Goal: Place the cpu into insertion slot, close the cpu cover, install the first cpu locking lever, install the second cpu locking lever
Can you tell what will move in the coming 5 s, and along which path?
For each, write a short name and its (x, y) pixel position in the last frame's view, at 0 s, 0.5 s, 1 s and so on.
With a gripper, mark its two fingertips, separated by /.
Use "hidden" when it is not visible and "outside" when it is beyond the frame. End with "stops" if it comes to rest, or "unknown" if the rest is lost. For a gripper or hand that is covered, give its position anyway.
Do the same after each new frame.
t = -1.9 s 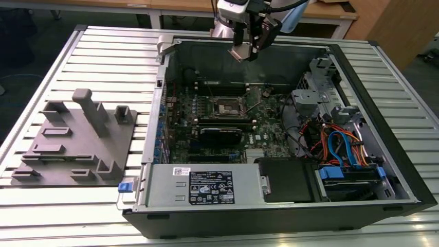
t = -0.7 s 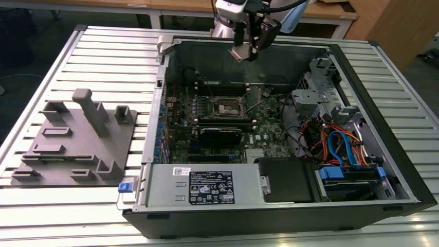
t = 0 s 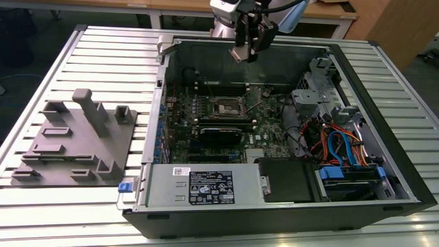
silver square cpu: (242, 53) (242, 54) (242, 55) (242, 56) (242, 56) (242, 56) (242, 56) (242, 58) (242, 61) stops
gripper: (248, 68)/(239, 55) (248, 69)/(239, 57) (247, 70)/(239, 58) (247, 71)/(239, 58) (247, 71)/(239, 58) (247, 71)/(239, 58) (247, 72)/(240, 59) (246, 74)/(240, 60) (245, 76)/(240, 63) stops

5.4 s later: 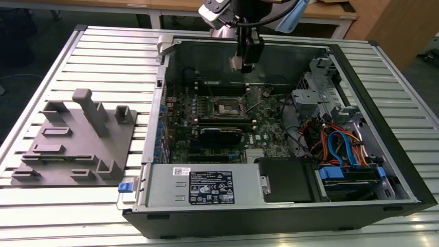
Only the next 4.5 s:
silver square cpu: (241, 63) (240, 64) (240, 66) (239, 68) (238, 71) (237, 74) (236, 76) (235, 79) (234, 81) (234, 83)
gripper: (243, 78)/(240, 65) (243, 79)/(240, 65) (243, 80)/(240, 67) (242, 83)/(239, 70) (240, 85)/(237, 72) (239, 88)/(237, 75) (238, 90)/(236, 77) (238, 93)/(236, 80) stops

